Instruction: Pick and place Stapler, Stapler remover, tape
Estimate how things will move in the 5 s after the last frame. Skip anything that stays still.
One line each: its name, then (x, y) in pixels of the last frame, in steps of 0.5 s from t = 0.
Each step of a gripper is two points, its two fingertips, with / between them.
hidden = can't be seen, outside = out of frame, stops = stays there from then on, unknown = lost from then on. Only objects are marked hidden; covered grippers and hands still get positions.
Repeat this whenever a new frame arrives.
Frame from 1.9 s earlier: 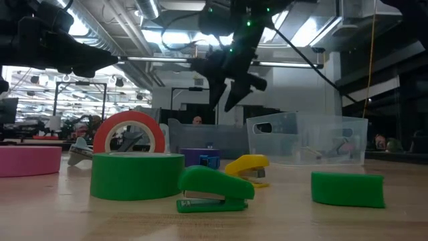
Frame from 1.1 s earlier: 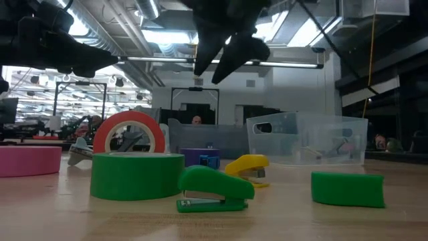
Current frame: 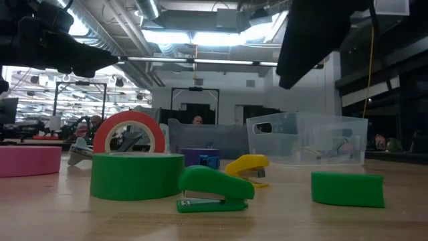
yellow stapler: (247, 171) (247, 171) (247, 171) (247, 171) (247, 171) (250, 171) (254, 170) (258, 168) (241, 119) (222, 100) (216, 108)
robot's right gripper: (271, 70)/(276, 81) (253, 91)/(265, 102) (244, 78)/(264, 95) (236, 90)/(262, 106) (227, 146)/(256, 147) (220, 166)/(254, 165) (234, 168)/(246, 168) (237, 163)/(245, 164) (220, 114)/(228, 116) (203, 94)/(210, 96) (198, 99)/(203, 101)

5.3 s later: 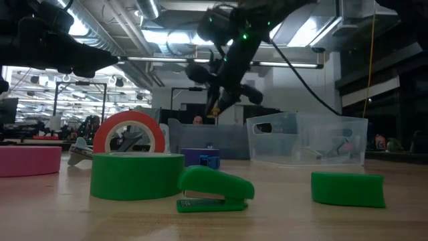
robot's right gripper: (205, 113)/(211, 114) (210, 123)/(220, 126) (203, 114)/(221, 118) (192, 80)/(211, 87) (215, 70)/(233, 80) (273, 60)/(287, 76) (316, 42)/(328, 67) (370, 88)/(347, 112) (349, 122)/(320, 136) (343, 181)/(312, 169) (318, 175)/(301, 165)

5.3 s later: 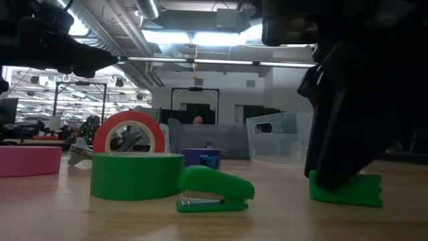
robot's right gripper: (309, 171)/(301, 166) (283, 172)/(283, 172) (294, 163)/(294, 164) (301, 155)/(301, 156) (279, 141)/(281, 142) (289, 120)/(286, 120) outside outside outside outside outside

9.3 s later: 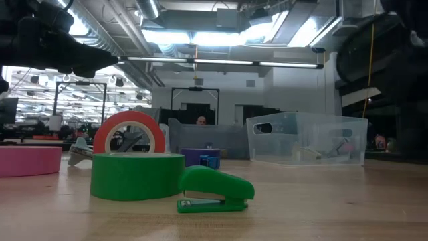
robot's right gripper: outside outside outside outside outside outside outside outside outside (416, 160)/(416, 160) (308, 98)/(308, 98)

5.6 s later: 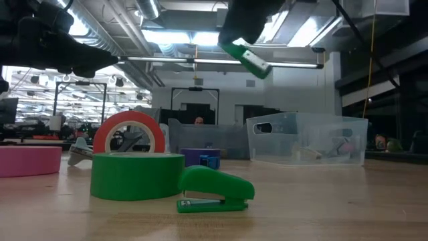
green stapler: (245, 58) (231, 59) (216, 61) hidden hidden hidden hidden hidden hidden hidden hidden
robot's right gripper: (217, 39)/(217, 39) (196, 25)/(196, 25) (198, 44)/(198, 44) (207, 85)/(207, 85) (210, 108)/(212, 108) (199, 100)/(204, 99) (185, 79)/(189, 79) (182, 64)/(182, 65) (189, 65)/(189, 65) (210, 44)/(208, 45) (250, 59)/(234, 63)

